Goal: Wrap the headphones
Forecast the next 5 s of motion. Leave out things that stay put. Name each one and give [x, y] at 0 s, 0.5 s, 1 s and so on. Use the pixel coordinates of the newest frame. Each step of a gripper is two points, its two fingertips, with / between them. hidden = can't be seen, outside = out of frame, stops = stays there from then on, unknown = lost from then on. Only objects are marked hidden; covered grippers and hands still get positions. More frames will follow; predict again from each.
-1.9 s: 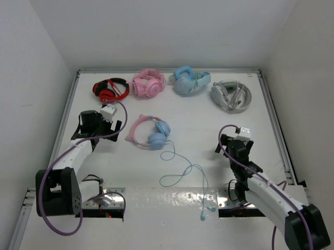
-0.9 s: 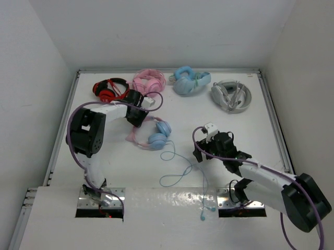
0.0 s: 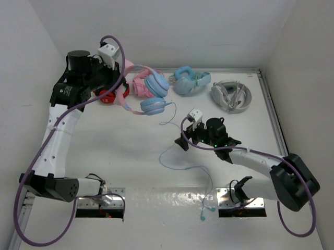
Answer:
pink and blue cat-ear headphones: [145, 90] [147, 90] [148, 87] [145, 95] [144, 95] [144, 78] [144, 66] [148, 72] [149, 95] [145, 101] [143, 113]
robot's left gripper: [124, 78]/[125, 79] [125, 82]/[126, 83] [130, 89]/[131, 89] [123, 91]/[124, 90] [120, 100]/[121, 100] [114, 61]/[116, 61] [119, 66]/[120, 66] [124, 76]/[126, 75] [131, 96]/[132, 96] [125, 89]/[126, 89] [126, 97]/[127, 98]
robot's right gripper: [175, 140]/[186, 129] [172, 138]/[182, 131] [172, 127]/[173, 127] [124, 151]/[124, 151] [147, 138]/[153, 131] [176, 124]/[191, 112] [176, 116]/[177, 115] [135, 137]/[135, 137] [130, 131]/[130, 130] [162, 105]/[162, 105] [182, 90]/[182, 90]

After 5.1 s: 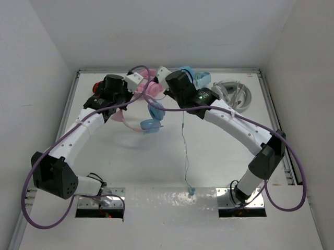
pink and blue cat-ear headphones: [142, 115] [153, 125] [162, 126] [163, 106] [166, 80] [165, 66] [157, 52] [119, 37] [109, 37] [109, 42] [107, 42]
robot's left gripper: [127, 98]/[128, 99] [141, 105]/[142, 106] [153, 109]/[154, 110] [150, 93]/[151, 95] [144, 64]/[145, 65] [140, 55]/[142, 55] [131, 48]/[133, 48] [95, 44]/[96, 43] [79, 42]/[80, 42] [80, 43]/[82, 43] [75, 42]/[77, 41]
robot's right gripper: [183, 89]/[183, 89] [187, 65]/[188, 65] [198, 75]/[198, 75] [195, 87]/[196, 86] [169, 90]/[171, 89] [155, 100]/[161, 98] [156, 114]/[157, 114] [153, 142]/[154, 142] [155, 153]/[155, 152] [162, 150]/[163, 150] [159, 161]/[159, 161]

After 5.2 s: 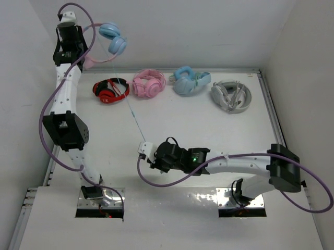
pink and blue cat-ear headphones: [106, 42] [109, 40] [117, 56] [137, 96] [147, 102] [146, 76] [143, 61] [124, 38] [114, 41] [114, 53] [123, 83]
robot's left gripper: [78, 44]/[80, 44] [86, 47]/[87, 47] [86, 49]/[88, 49] [120, 80]/[122, 81] [135, 88]/[136, 89] [131, 71]/[132, 71] [127, 61]/[129, 61] [95, 35]/[96, 35] [81, 40]/[83, 39] [87, 48]/[89, 48] [99, 68]/[101, 69]
robot's right gripper: [153, 163]/[153, 162] [150, 169]/[151, 169] [149, 166]/[149, 165] [172, 87]/[172, 87] [184, 56]/[185, 55] [192, 97]/[193, 96] [160, 127]/[160, 126] [145, 149]/[146, 148] [151, 152]/[152, 151] [159, 141]/[159, 140] [171, 79]/[172, 78]

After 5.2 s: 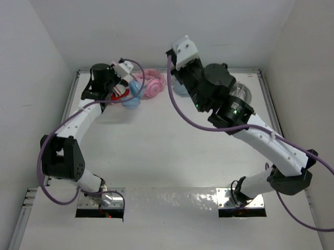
pink and blue cat-ear headphones: [125, 92] [138, 106] [142, 108] [146, 109] [153, 100] [151, 74] [142, 58] [131, 63] [129, 78] [139, 102] [149, 120]
robot's left gripper: [109, 73]/[110, 74] [122, 83]/[123, 84] [128, 85]/[129, 87] [132, 85]/[133, 87] [140, 74]/[141, 76] [134, 51]/[135, 52] [120, 45]/[122, 45] [103, 61]/[105, 61] [99, 69]/[102, 69] [132, 96]/[133, 98] [141, 104]/[143, 106]
robot's right gripper: [178, 54]/[179, 53] [213, 34]/[214, 34] [218, 29]/[219, 29] [219, 36]/[220, 36] [201, 71]/[202, 71] [175, 102]/[176, 101] [142, 119]/[143, 118] [118, 127]/[119, 127] [123, 126]/[124, 126] [147, 108]/[148, 108] [163, 97]/[163, 96]

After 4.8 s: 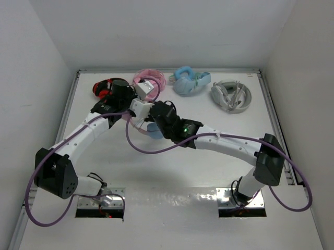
pink and blue cat-ear headphones: [147, 120] [153, 122] [157, 123] [158, 124] [158, 128] [156, 131] [150, 123] [133, 118] [119, 119] [108, 121] [100, 123]
robot's left gripper: [138, 101]/[140, 102] [143, 106]/[144, 107] [145, 107]/[147, 109] [148, 107]/[149, 108] [148, 109]/[150, 110] [149, 110]/[150, 112] [140, 104]/[142, 105] [114, 102]/[116, 102] [101, 104]/[103, 104] [83, 110]/[85, 110] [77, 122]/[79, 121]
robot's right gripper: [160, 100]/[160, 100] [164, 97]/[164, 96] [173, 95]/[173, 95] [177, 97]/[178, 95] [180, 108]/[187, 99] [191, 118]/[206, 108] [193, 120]/[208, 109] [194, 122]/[209, 112] [193, 127]/[208, 117] [194, 127]/[209, 117] [194, 130]/[209, 120]

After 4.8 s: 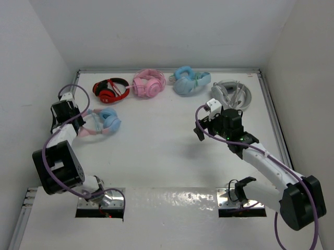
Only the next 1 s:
robot's left gripper: [78, 120]/[80, 119] [75, 123]/[81, 121] [63, 123]/[83, 118]

